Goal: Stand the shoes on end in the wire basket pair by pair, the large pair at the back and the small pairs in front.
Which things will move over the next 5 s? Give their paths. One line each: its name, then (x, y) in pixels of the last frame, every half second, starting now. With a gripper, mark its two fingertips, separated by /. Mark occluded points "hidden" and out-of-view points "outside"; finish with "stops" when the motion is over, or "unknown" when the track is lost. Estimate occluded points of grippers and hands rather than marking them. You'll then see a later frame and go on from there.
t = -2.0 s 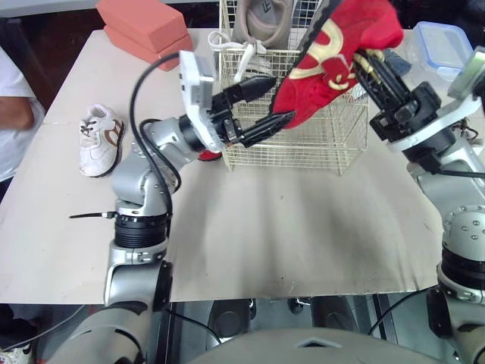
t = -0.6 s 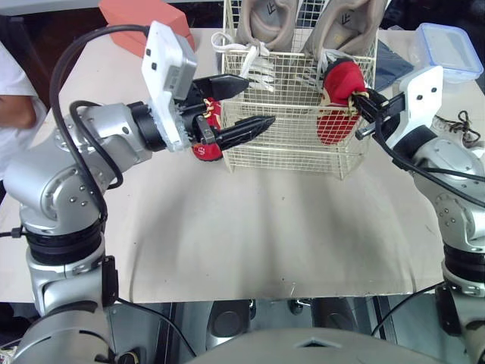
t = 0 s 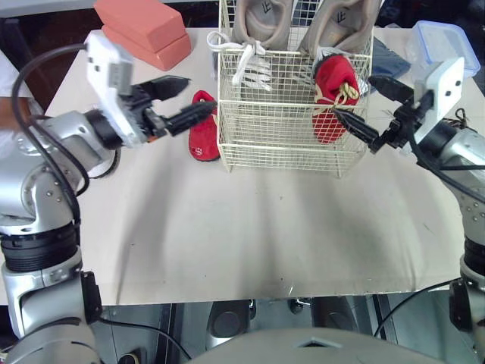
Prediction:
red shoe with yellow laces: (208, 126) (208, 126) (207, 125) (205, 124) (157, 43) (211, 14) (242, 25) (261, 42) (262, 58) (278, 90) (283, 93)
white sneaker with brown laces: (449, 138) (449, 138) (449, 138) (449, 138) (449, 138) (449, 138) (452, 140) (456, 143) (459, 149) stops
white sneaker with brown stripes: (101, 141) (101, 141) (101, 141) (101, 141) (103, 139) (101, 139) (103, 138) (107, 136) (117, 140) stops
left gripper: (190, 80)/(217, 104) (151, 103)/(177, 109) (176, 112)/(192, 116) (194, 119)/(202, 121) (123, 31)/(134, 33) (173, 2)/(185, 3) (211, 20)/(222, 28) (237, 44)/(247, 61) (239, 66)/(249, 77) (237, 73)/(272, 105) (234, 103)/(265, 130)
right gripper: (333, 109)/(368, 79) (289, 148)/(318, 105) (290, 154)/(320, 114) (292, 158)/(322, 121) (293, 155)/(322, 117) (294, 147)/(324, 110) (302, 135)/(337, 99) (313, 123)/(352, 87) stops

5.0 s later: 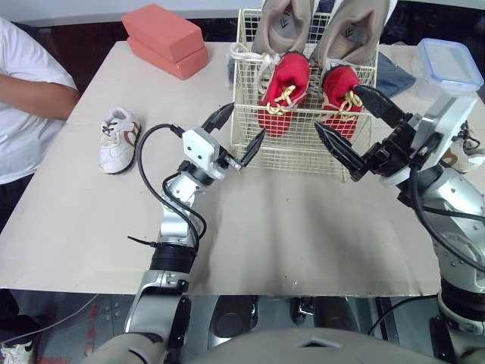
red shoe with yellow laces: (341, 105) (339, 102) (337, 100) (336, 100) (334, 99) (331, 99) (325, 98) stops
red shoe with yellow laces: (283, 93) (281, 90) (278, 87) (277, 87) (275, 87) (272, 87) (274, 87) stops
white sneaker with brown laces: (456, 149) (450, 144) (444, 141) (443, 139) (441, 137) (471, 81) (372, 107) (298, 127) (293, 116) (300, 90) (309, 80)
white sneaker with brown stripes: (119, 141) (111, 141) (104, 141) (102, 142) (101, 143) (100, 145) (102, 144) hidden hidden (103, 140) (102, 141)
left gripper: (234, 103)/(265, 130) (241, 92)/(269, 123) (247, 85)/(272, 121) (247, 97)/(270, 135) (248, 110)/(269, 150) (256, 106)/(270, 151) (255, 85)/(266, 132) (270, 104)/(275, 147) (271, 108)/(280, 135) (271, 95)/(287, 109) (276, 92)/(295, 102)
right gripper: (314, 123)/(354, 87) (376, 127)/(416, 103) (428, 131)/(466, 118) (443, 140)/(468, 132) (458, 148)/(470, 145) outside (365, 131)/(362, 118) (344, 133)/(339, 119) (338, 137)/(348, 92) (338, 104)/(360, 68) (337, 78)/(357, 70)

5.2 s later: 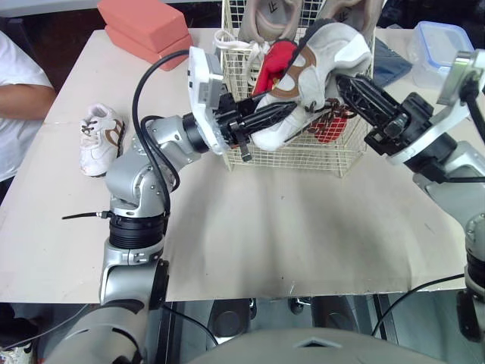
white sneaker with brown laces: (312, 82) (331, 84) (349, 93) (343, 122) (338, 123) (321, 122) stops
white sneaker with brown stripes: (101, 141) (101, 141) hidden hidden hidden hidden (101, 141) (100, 141) (97, 142) (97, 82) (181, 42)
left gripper: (277, 94)/(297, 105) (278, 93)/(295, 129) (264, 101)/(279, 142) (267, 107)/(280, 147) (264, 111)/(277, 152) (231, 108)/(247, 143) (134, 93)/(163, 111) (66, 133)/(98, 133) (76, 143)/(97, 141) (77, 90)/(97, 89) (149, 50)/(178, 46)
right gripper: (336, 77)/(353, 75) (351, 74)/(363, 66) (368, 89)/(379, 80) (354, 129)/(369, 118) (352, 137)/(385, 122) (352, 151)/(383, 116) (310, 163)/(335, 113) (298, 167)/(320, 114) (297, 168)/(320, 116) (292, 157)/(315, 107) (281, 114)/(308, 81)

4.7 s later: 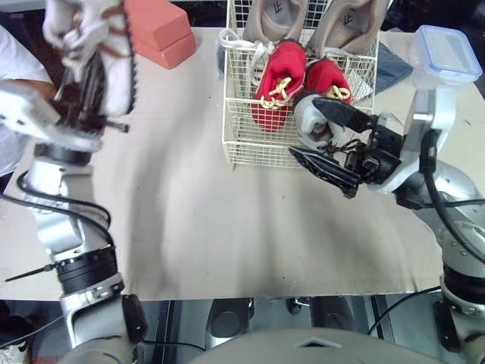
white sneaker with brown stripes: (97, 42) (236, 42) (277, 57) (284, 74) (291, 91) (286, 110) (281, 115) (268, 104) (240, 69) (269, 106) (269, 119)
left gripper: (74, 53)/(97, 52) (199, 49)/(232, 42) (234, 74)/(268, 74) (227, 53)/(247, 76) (219, 33)/(226, 78) (254, 72)/(254, 119) (257, 86)/(260, 119) (244, 85)/(254, 103) (214, 56)/(230, 69) (248, 96)/(260, 112) (249, 111)/(260, 126)
right gripper: (289, 149)/(312, 101) (277, 90)/(305, 67) (273, 71)/(302, 62) (286, 91)/(310, 80) (300, 112)/(318, 97) (296, 133)/(312, 114) (289, 148)/(306, 118) (291, 157)/(310, 117) (327, 145)/(345, 105) (336, 144)/(356, 106) (347, 161)/(371, 124)

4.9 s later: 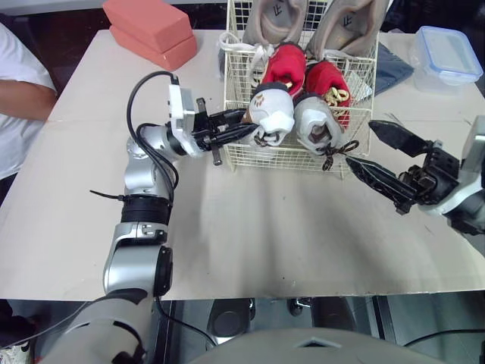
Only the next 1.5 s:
left gripper: (248, 111)/(259, 126) (252, 112)/(262, 126) (258, 113)/(274, 148) (237, 84)/(259, 122)
right gripper: (346, 158)/(368, 123) (354, 169)/(381, 130) stops

